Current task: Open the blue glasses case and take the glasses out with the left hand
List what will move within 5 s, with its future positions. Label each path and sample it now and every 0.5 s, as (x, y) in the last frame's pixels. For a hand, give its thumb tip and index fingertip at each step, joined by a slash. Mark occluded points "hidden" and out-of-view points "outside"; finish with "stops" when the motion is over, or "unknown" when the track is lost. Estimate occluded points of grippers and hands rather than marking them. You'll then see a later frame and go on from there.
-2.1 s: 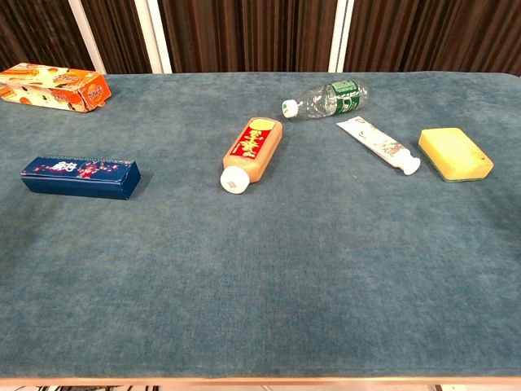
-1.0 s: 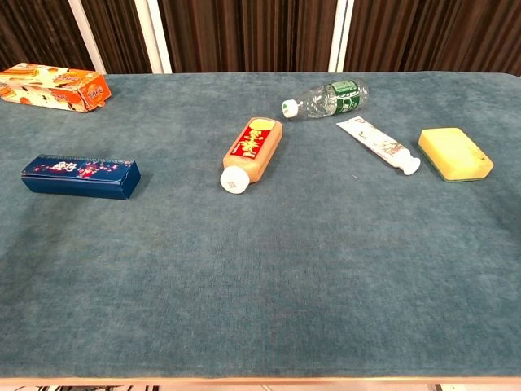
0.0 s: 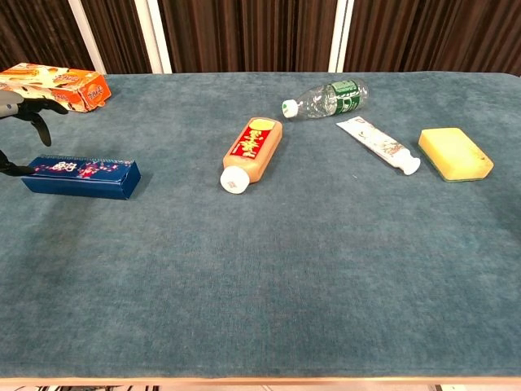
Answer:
blue glasses case: (81, 177) (81, 177) (81, 177) (82, 177) (84, 176) (85, 175) (87, 174) (90, 172) (91, 170) stops
left robot hand: (34, 171)/(67, 112) (42, 174)/(81, 119) (47, 177)/(86, 123) (50, 176)/(87, 125) (52, 174)/(88, 127) (55, 174)/(90, 130) (58, 171)/(91, 132) (64, 168)/(93, 131) (66, 164)/(93, 128) (70, 156)/(96, 124) (78, 145)/(101, 112)

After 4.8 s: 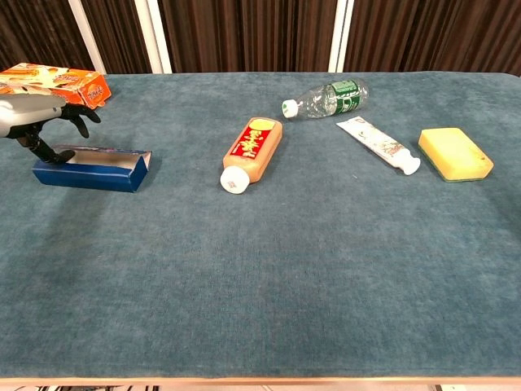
blue glasses case: (92, 168) (94, 165) (96, 160) (98, 159) (99, 161) (90, 167) (75, 181) (73, 199) (80, 209) stops
wire-framed glasses: hidden hidden hidden hidden hidden hidden hidden (96, 196) (109, 197) stops
left robot hand: (74, 152)/(99, 121) (85, 134)/(103, 99) (50, 140)/(77, 95) (28, 157)/(63, 112) (26, 186)/(63, 150) (21, 203)/(54, 173) (27, 218)/(57, 194) (56, 228)/(87, 210) (80, 224)/(107, 210) (102, 220)/(110, 213) (110, 210)/(141, 181)

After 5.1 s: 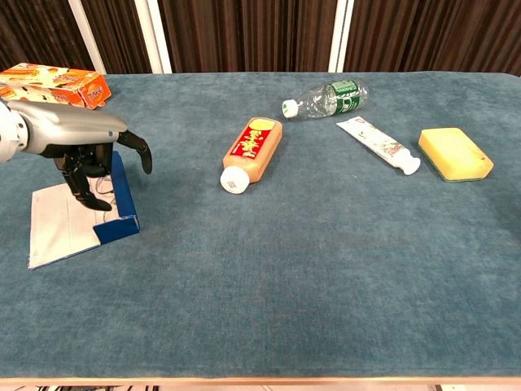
blue glasses case: (81, 210) (81, 210) (88, 209) (100, 202) (113, 194) (117, 191) (117, 191) (115, 195) stops
wire-framed glasses: (111, 197) (111, 197) (116, 192) (126, 183) (132, 173) (134, 170) (134, 170) (132, 173) (128, 175) stops
left robot hand: (111, 208)/(148, 173) (110, 215)/(151, 180) (130, 201)/(164, 165) (142, 183)/(169, 150) (151, 166)/(170, 138) (140, 164)/(158, 138) (113, 169)/(133, 145) (103, 178)/(122, 155) (97, 171)/(114, 150) (118, 167)/(129, 153) (128, 163)/(135, 155)

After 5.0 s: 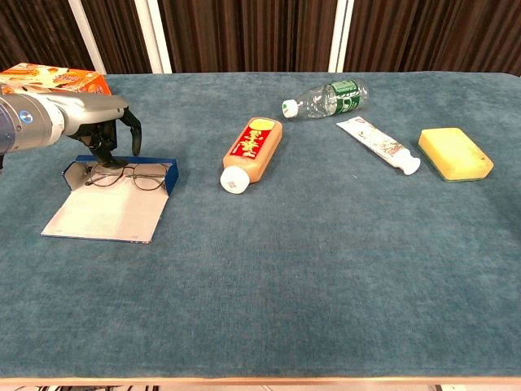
blue glasses case: (112, 198) (112, 198) (110, 197) (101, 188) (85, 182) (76, 181) (74, 179) (71, 179) (65, 177) stops
wire-framed glasses: (128, 175) (128, 175) (126, 174) (115, 163) (94, 156) (85, 157) (81, 155) (76, 164) (54, 200) (39, 217) (34, 221)
left robot hand: (128, 163)/(135, 155) (126, 166)/(133, 156) (125, 165)/(131, 156) (114, 153)/(121, 144) (95, 144)/(102, 134) (87, 144)/(95, 133) (84, 141)/(92, 130) (80, 141)/(88, 130) (72, 140)/(81, 128) (64, 141)/(77, 120) (53, 151)/(69, 119)

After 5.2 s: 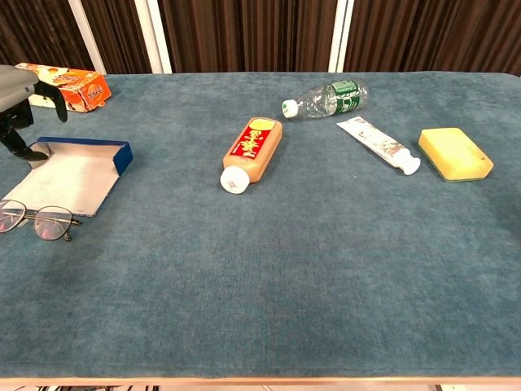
wire-framed glasses: (34, 221) (34, 221) (34, 221) (34, 221) (34, 221) (34, 221) (33, 221) (47, 203) (107, 200) (164, 203) (170, 212)
left robot hand: (47, 157)/(64, 121) (12, 190)/(21, 166) (16, 209)/(21, 193) (28, 211)/(32, 201) (31, 215)/(35, 206) (33, 216)/(35, 209) (32, 215)/(34, 212) (44, 196)/(46, 194) (104, 192)/(106, 190) (159, 193)/(164, 185) (155, 191)/(167, 163)

